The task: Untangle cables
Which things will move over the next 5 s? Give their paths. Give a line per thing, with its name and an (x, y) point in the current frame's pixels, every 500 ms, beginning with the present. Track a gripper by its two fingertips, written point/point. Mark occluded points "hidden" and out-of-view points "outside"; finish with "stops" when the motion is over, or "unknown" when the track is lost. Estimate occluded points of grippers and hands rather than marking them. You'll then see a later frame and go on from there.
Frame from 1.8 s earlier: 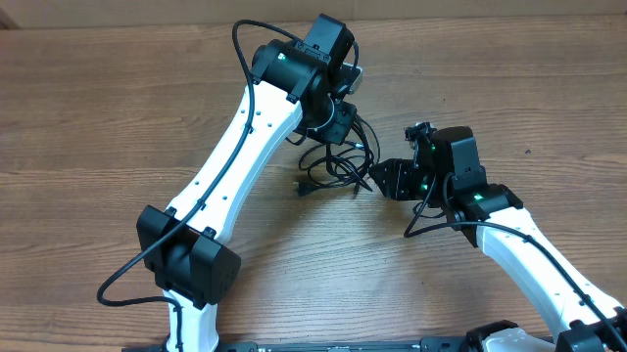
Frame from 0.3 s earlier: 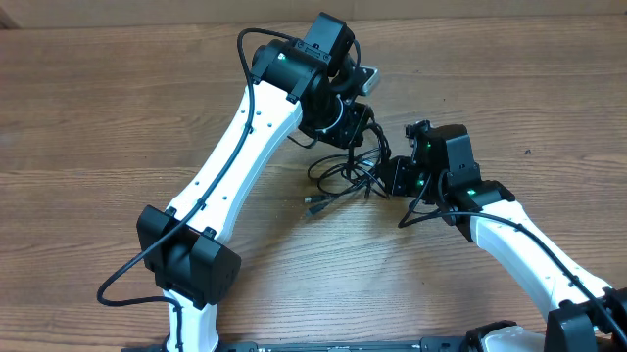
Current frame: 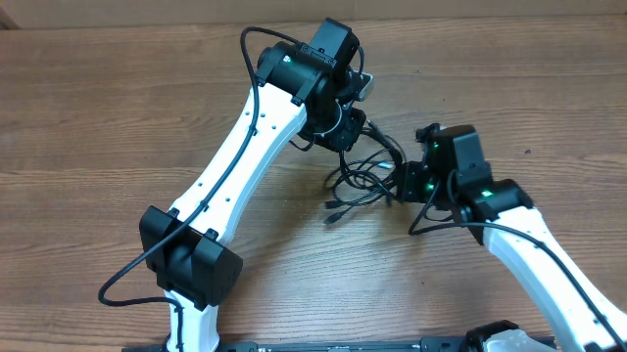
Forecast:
tangled black cable bundle: (365, 176) (399, 169) (408, 190) (408, 190) (408, 190) (408, 190) (408, 190) (408, 190) (401, 190) (383, 183) (358, 159)
robot's left gripper: (345, 143)/(346, 144) (319, 135)/(361, 149) (315, 138)/(361, 154) (313, 134)/(360, 151) (314, 133)/(360, 150) (314, 132)/(361, 149) (315, 130)/(362, 147) (315, 131)/(362, 147) (314, 132)/(361, 149) (315, 132)/(361, 149) (323, 137)/(369, 152)
robot's right gripper: (398, 176)/(398, 176) (435, 136)/(435, 136) (445, 141)/(445, 141) (426, 192)/(451, 193) (410, 202)/(434, 208) (426, 201)/(446, 208) (420, 197)/(440, 205) (423, 195)/(443, 203) (429, 199)/(435, 201) (419, 186)/(419, 186) (387, 147)/(387, 147)

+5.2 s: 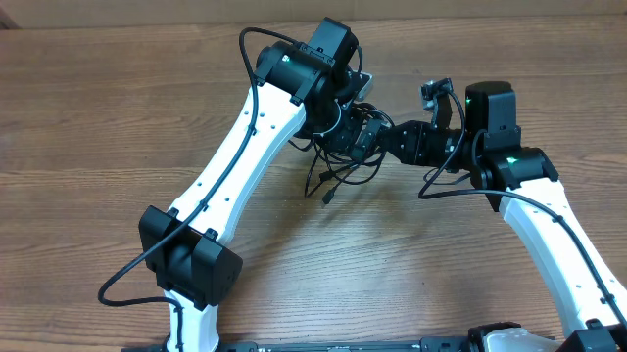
tangled black cable bundle: (348, 149) (336, 150) (313, 157) (313, 157) (312, 157) (310, 157) (304, 155) (305, 162) (336, 147) (366, 136) (386, 134)
robot's left gripper: (324, 137)/(369, 152) (315, 133)/(361, 150) (307, 127)/(333, 138) (296, 121)/(342, 139) (288, 117)/(337, 129) (277, 115)/(327, 123) (277, 115)/(327, 123) (277, 115)/(327, 123) (277, 115)/(327, 123) (282, 118)/(332, 123) (312, 140)/(361, 142)
robot's right gripper: (378, 137)/(378, 137) (372, 130)/(372, 130) (382, 129)/(382, 129) (386, 137)/(401, 142) (349, 148)/(374, 155) (331, 145)/(353, 147) (334, 138)/(342, 140) (332, 154)/(332, 155) (374, 124)/(374, 124) (386, 124)/(386, 124) (407, 115)/(407, 115)

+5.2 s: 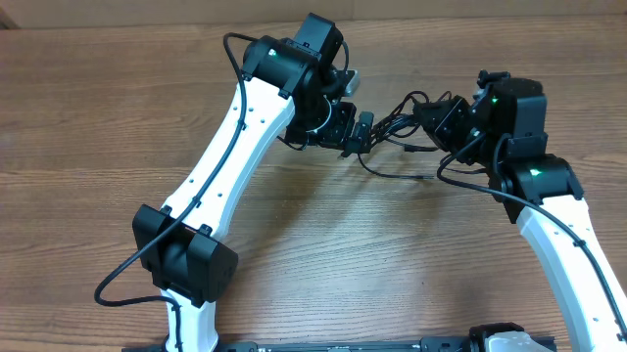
tangled black cable bundle: (395, 132) (389, 133) (386, 132) (384, 132) (382, 131) (381, 131) (371, 142) (361, 141) (358, 137) (368, 136) (382, 134)
robot's left gripper: (320, 143)/(367, 149) (341, 123)/(378, 145) (361, 127)/(383, 143) (360, 125)/(381, 140) (368, 131)/(376, 137) (372, 134)/(372, 135) (339, 126)/(340, 126) (338, 127)/(338, 128) (347, 124)/(348, 124) (359, 127)/(359, 127) (386, 128)/(386, 128)
robot's right gripper: (418, 111)/(418, 111) (418, 111)/(418, 111) (415, 110)/(415, 110) (414, 109)/(414, 109) (411, 107)/(411, 107) (410, 108)/(410, 108) (432, 140)/(432, 140) (435, 134)/(453, 150) (408, 118)/(425, 134) (386, 125)/(397, 137) (385, 123)/(393, 131)

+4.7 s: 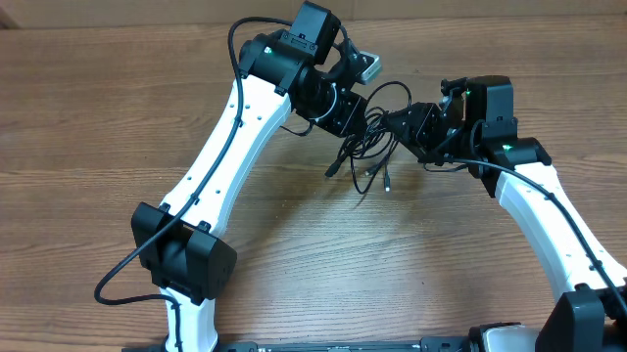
tangled black cable bundle: (371, 136) (390, 133) (387, 129) (384, 122) (384, 120) (385, 120) (385, 119) (384, 119) (375, 133) (363, 127) (328, 129)
robot's left gripper: (364, 128)/(364, 128) (396, 129)/(396, 129) (367, 138)/(367, 139) (358, 128)/(367, 131) (358, 135)/(374, 139) (374, 144)/(385, 148) (366, 132)/(375, 136) (366, 135)/(366, 135) (350, 148)/(351, 148) (306, 132)/(307, 132) (291, 128)/(291, 128)
robot's right gripper: (384, 122)/(395, 133) (385, 125)/(388, 128) (386, 124)/(386, 124) (379, 114)/(379, 114) (379, 115)/(379, 115) (379, 114)/(379, 114) (377, 112)/(377, 112) (377, 114)/(377, 115) (383, 137)/(383, 137) (398, 121)/(398, 121) (397, 120)/(403, 130)

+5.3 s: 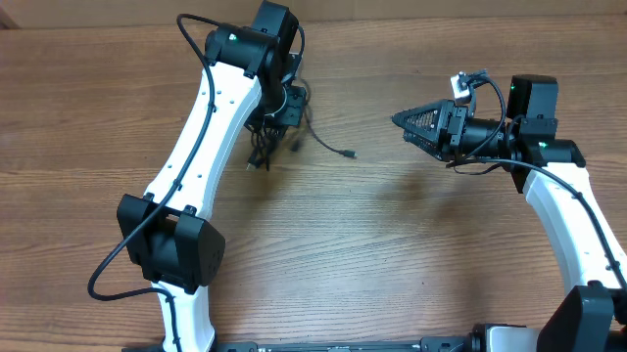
tangled black cable bundle: (280, 131) (340, 127) (352, 126) (365, 125) (377, 124) (351, 128) (364, 128) (377, 127) (371, 126) (367, 125) (362, 124)
robot's left gripper: (284, 125)/(284, 125) (335, 135)/(335, 135) (367, 138)/(367, 139) (373, 135)/(373, 135) (376, 134)/(376, 134) (350, 132)/(351, 132) (370, 127)/(370, 127) (383, 131)/(383, 131) (381, 127)/(381, 127) (391, 134)/(391, 135) (378, 129)/(379, 129)
robot's right gripper: (397, 121)/(405, 133) (388, 121)/(397, 132) (372, 122)/(379, 129) (374, 118)/(377, 121) (376, 115)/(376, 115) (390, 116)/(390, 116) (392, 111)/(397, 118) (393, 109)/(396, 117) (391, 110)/(394, 119) (394, 111)/(394, 111) (395, 113)/(395, 113)

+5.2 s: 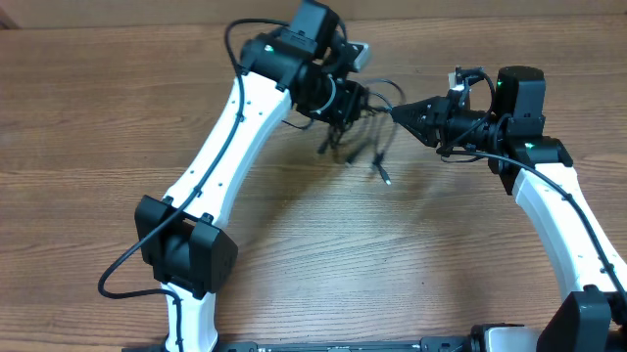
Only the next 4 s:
tangled black cable bundle: (361, 124) (372, 126) (378, 130) (378, 124) (384, 123) (394, 123) (388, 128) (364, 148) (361, 146)
robot's left gripper: (355, 115)/(356, 115) (379, 126)/(380, 126) (387, 130)/(387, 130) (395, 128)/(395, 128) (402, 123)/(403, 123) (412, 122)/(413, 122) (359, 128)/(359, 128) (343, 131)/(343, 131) (375, 140)/(376, 140)
robot's right gripper: (394, 114)/(394, 114) (394, 110)/(397, 116) (397, 112)/(397, 112) (398, 106)/(401, 114) (393, 109)/(396, 115) (396, 110)/(396, 110) (405, 111)/(405, 111) (455, 97)/(455, 117) (447, 112)/(449, 138)

